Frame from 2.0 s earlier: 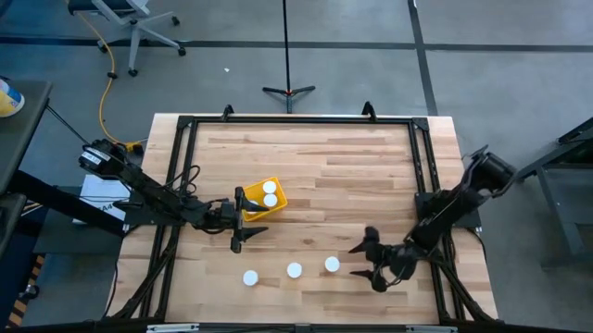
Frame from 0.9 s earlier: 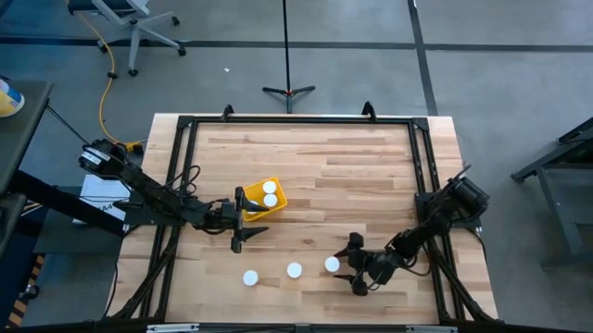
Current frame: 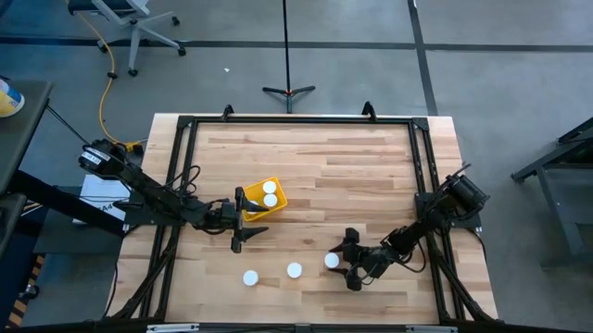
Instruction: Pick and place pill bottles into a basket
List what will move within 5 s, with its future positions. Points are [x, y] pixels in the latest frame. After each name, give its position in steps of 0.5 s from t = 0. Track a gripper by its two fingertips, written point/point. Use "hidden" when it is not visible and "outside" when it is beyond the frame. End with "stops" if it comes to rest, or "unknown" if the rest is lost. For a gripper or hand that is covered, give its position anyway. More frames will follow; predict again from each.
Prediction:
white-capped pill bottle: [332, 261] [331, 258] [318, 240] [293, 225] [286, 221] [286, 219] [286, 218] [284, 216] [283, 216] [276, 208] [269, 198]
robot's left gripper: [269, 210]/[268, 230] [269, 210]/[268, 230] [268, 204]/[269, 224] [271, 206]/[270, 226] [277, 212]/[275, 233] [283, 206]/[283, 226] [284, 209]/[282, 229] [285, 206]/[283, 227] [286, 207]/[284, 227] [286, 207]/[285, 220] [278, 193]/[278, 208]
robot's right gripper: [328, 270]/[328, 253] [327, 267]/[327, 257] [313, 245]/[314, 235] [288, 233]/[288, 222] [282, 227]/[281, 216] [282, 227]/[281, 216] [281, 223]/[280, 212] [280, 223]/[279, 212] [278, 223]/[277, 212] [278, 224]/[276, 210] [284, 227]/[282, 211]

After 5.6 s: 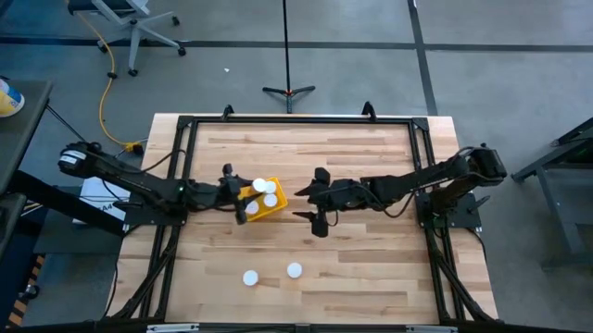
robot's left gripper: [259, 182]/[263, 193] [252, 177]/[256, 187] [256, 182]/[260, 193] [258, 183]/[262, 193] [259, 183]/[263, 194] [258, 181]/[264, 197] [259, 178]/[265, 195] [261, 183]/[264, 196] [265, 196]/[266, 199] [258, 194]/[259, 197] [237, 198]/[238, 201]
robot's right gripper: [293, 212]/[294, 195] [293, 211]/[294, 195] [293, 211]/[294, 194] [293, 211]/[294, 194] [293, 211]/[294, 194] [293, 211]/[294, 194] [293, 208]/[295, 191] [294, 207]/[297, 191] [297, 200]/[301, 187] [310, 204]/[311, 193] [329, 188]/[330, 181]

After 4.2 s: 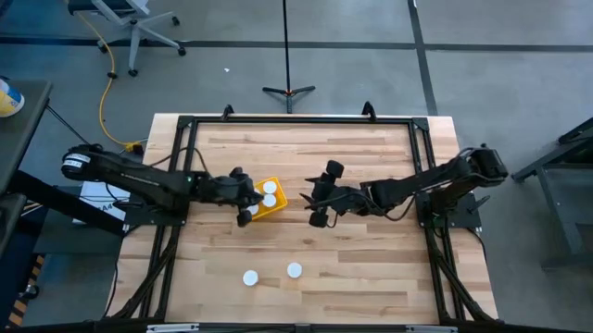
robot's left gripper: [263, 196]/[264, 199] [249, 193]/[250, 196] [238, 201]/[239, 202] [241, 199]/[241, 200] [242, 195]/[243, 196] [245, 196]/[246, 198] [250, 189]/[251, 190] [239, 190]/[240, 192] [238, 202]/[239, 205] [245, 205]/[246, 208] [247, 201]/[248, 203]
robot's right gripper: [300, 193]/[305, 180] [325, 196]/[326, 188] [328, 188]/[329, 181] stops

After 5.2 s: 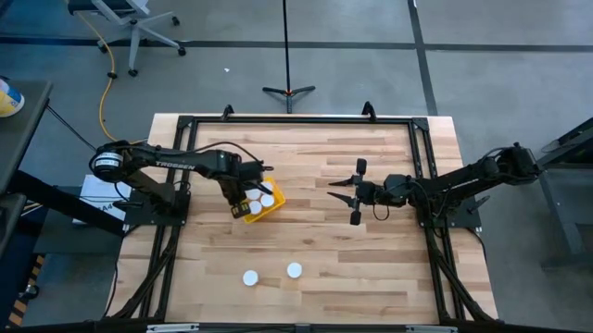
robot's left gripper: [240, 200]/[240, 202] [238, 204]/[239, 206] [245, 212]/[245, 214] [243, 213]/[243, 214] [250, 213]/[251, 214] [246, 208]/[247, 211] [257, 216]/[258, 221] [263, 231]/[263, 237] [253, 246]/[248, 261] [241, 255]/[236, 274] [243, 263]/[242, 281]
robot's right gripper: [327, 192]/[328, 185] [327, 192]/[328, 185] [327, 192]/[328, 185] [327, 193]/[328, 186] [327, 193]/[328, 186] [327, 192]/[328, 186] [327, 194]/[328, 187] [328, 207]/[327, 199] [331, 224]/[328, 214] [330, 233]/[325, 212] [328, 227]/[325, 206]

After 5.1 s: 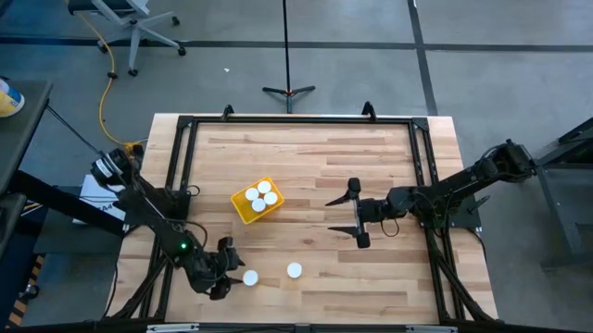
white-capped pill bottle: [250, 277] [250, 277] [250, 277] [250, 277] [251, 272] [252, 268] [248, 238] [244, 209] [241, 201] stops
robot's left gripper: [244, 265]/[243, 283] [248, 271]/[245, 290] [255, 271]/[253, 290] [258, 270]/[256, 288] [258, 272]/[256, 285] [259, 264]/[258, 278] [254, 225]/[256, 238] [246, 199]/[251, 211] [241, 194]/[247, 205] [243, 194]/[249, 205] [241, 192]/[250, 210]
robot's right gripper: [328, 227]/[325, 206] [328, 226]/[325, 205] [327, 225]/[325, 204] [327, 225]/[325, 204] [327, 225]/[325, 204] [327, 224]/[325, 202] [326, 215]/[326, 194] stops

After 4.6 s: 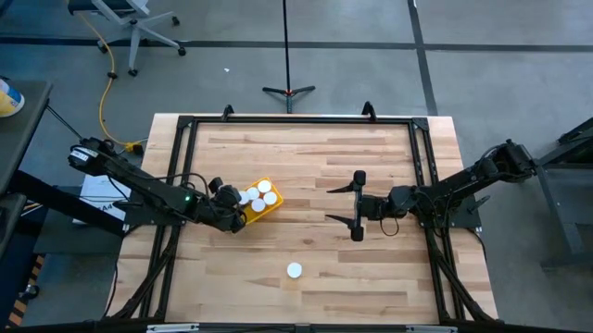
white-capped pill bottle: [295, 270] [295, 270] [295, 270] [295, 270] [295, 270] [295, 270] [295, 270] [293, 269] [293, 269] [283, 256] [258, 223]
robot's left gripper: [243, 194]/[249, 204] [241, 192]/[251, 211] [257, 201]/[263, 222] [263, 220]/[263, 240] [260, 219]/[261, 238] [258, 218]/[259, 237] [257, 218]/[258, 237] [257, 218]/[257, 237] [257, 218]/[257, 237] [254, 217]/[255, 236] [240, 203]/[243, 221]
robot's right gripper: [325, 214]/[327, 193] [325, 214]/[327, 193] [325, 214]/[327, 193] [329, 238]/[325, 219] [321, 265]/[317, 247] [305, 273]/[301, 256] [299, 279]/[294, 262] [295, 279]/[289, 263] [294, 277]/[289, 265] [285, 264]/[282, 253] [258, 231]/[256, 219]

